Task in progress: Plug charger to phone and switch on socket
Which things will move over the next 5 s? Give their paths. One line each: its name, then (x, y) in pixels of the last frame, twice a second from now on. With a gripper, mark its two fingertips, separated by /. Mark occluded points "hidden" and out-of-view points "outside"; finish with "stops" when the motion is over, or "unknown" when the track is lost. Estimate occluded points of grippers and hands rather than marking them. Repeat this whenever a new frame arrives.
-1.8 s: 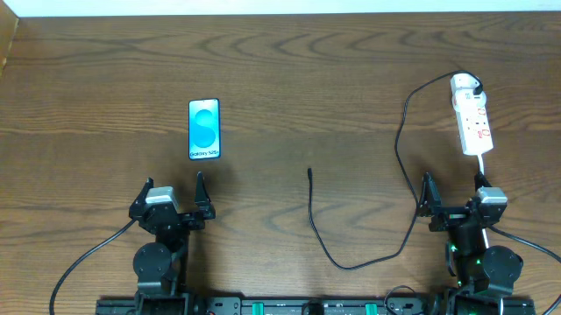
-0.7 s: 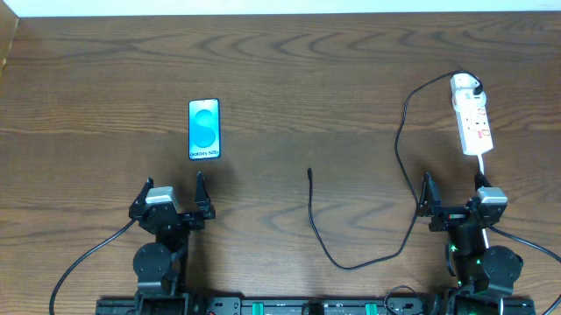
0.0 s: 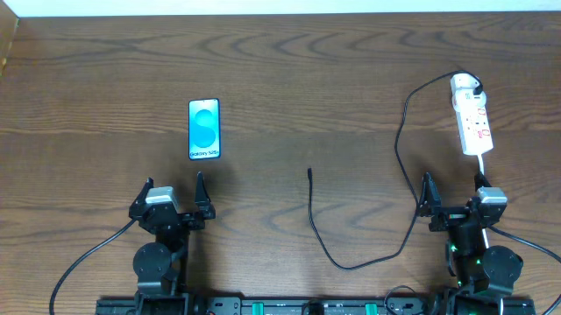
robot's left gripper: (154, 181)/(199, 175) (154, 181)/(199, 175) (154, 181)/(199, 175) (154, 181)/(199, 175) (154, 181)/(199, 175) (154, 181)/(199, 175) (154, 181)/(199, 175) (154, 181)/(199, 175) (153, 180)/(199, 175) (139, 143)/(189, 137) (138, 89)/(189, 83)

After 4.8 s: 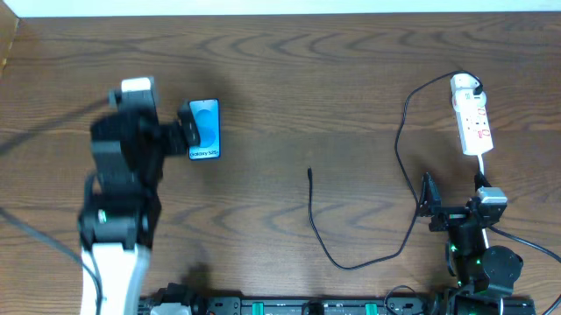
robot's left gripper: (135, 107)/(186, 101) (151, 85)/(198, 81) (159, 88)/(204, 83) (159, 84)/(203, 75) (168, 97)/(210, 90) (179, 118)/(217, 112) (183, 124)/(220, 119) (184, 123)/(221, 119) stops

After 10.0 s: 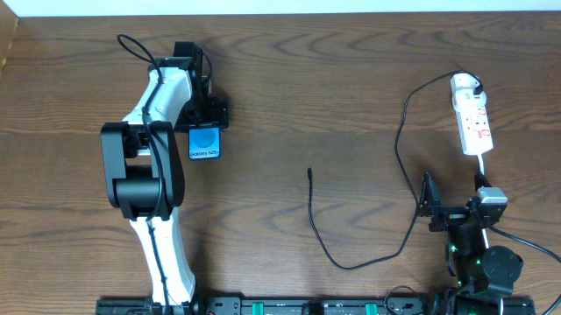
phone with blue screen: (204, 129) (204, 129) (204, 129) (204, 129) (204, 129) (204, 129) (205, 128) (208, 125) (219, 116) (240, 107) (261, 99)
robot's left gripper: (191, 131)/(223, 128) (192, 130)/(222, 128) (193, 130)/(221, 128) (194, 130)/(220, 128) (194, 130)/(220, 128) (194, 130)/(220, 128) (193, 130)/(220, 128) (193, 124)/(220, 122) (215, 118)/(239, 109) (258, 115)/(269, 87) (271, 108)/(274, 75)

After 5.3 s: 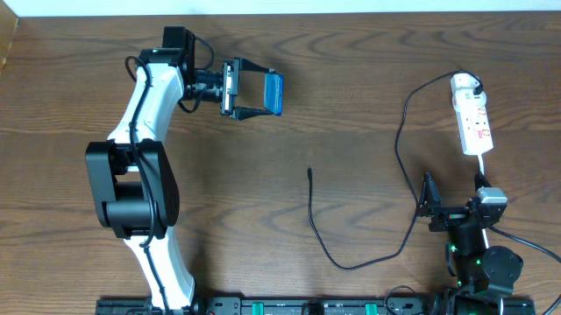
phone with blue screen: (273, 94) (273, 94) (273, 94) (273, 94) (273, 94) (273, 94) (273, 94) (268, 96) (268, 99) (264, 88) (261, 86)
robot's left gripper: (272, 108)/(274, 74) (272, 108)/(274, 74) (272, 108)/(274, 74) (272, 108)/(274, 74) (272, 108)/(274, 74) (272, 108)/(274, 74) (272, 107)/(274, 74) (267, 112)/(271, 80) (266, 115)/(274, 85) (259, 101)/(268, 70) (256, 100)/(262, 68)
robot's right gripper: (427, 175)/(475, 174) (427, 175)/(475, 174) (427, 175)/(475, 174) (428, 175)/(475, 174) (427, 175)/(475, 174) (427, 175)/(475, 174) (428, 175)/(475, 174) (439, 166)/(488, 165) (445, 141)/(490, 139) (406, 96)/(421, 87) (359, 97)/(367, 102)

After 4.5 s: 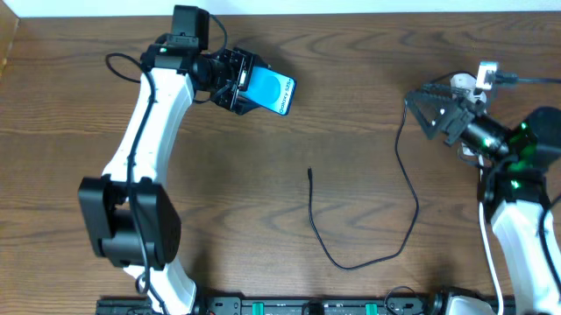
phone with blue screen: (264, 88) (261, 86) (276, 93) (297, 103) (315, 111) (331, 119) (337, 123) (340, 126) (342, 127) (343, 128) (351, 110)
robot's left gripper: (259, 101)/(268, 70) (256, 100)/(262, 68) (265, 106)/(274, 75) (285, 115)/(295, 84) (304, 125)/(315, 93) (314, 129)/(326, 98) (319, 133)/(332, 102) (321, 134)/(334, 103) (321, 135)/(335, 104) (321, 135)/(335, 104) (309, 126)/(329, 84)
robot's right gripper: (406, 96)/(421, 87) (359, 97)/(367, 102) (327, 106)/(343, 117) (328, 107)/(346, 117) (328, 108)/(346, 118) (322, 118)/(339, 124) (325, 119)/(337, 123) (328, 120)/(335, 122) (331, 121)/(334, 122) (332, 121)/(332, 121) (352, 112)/(352, 112)

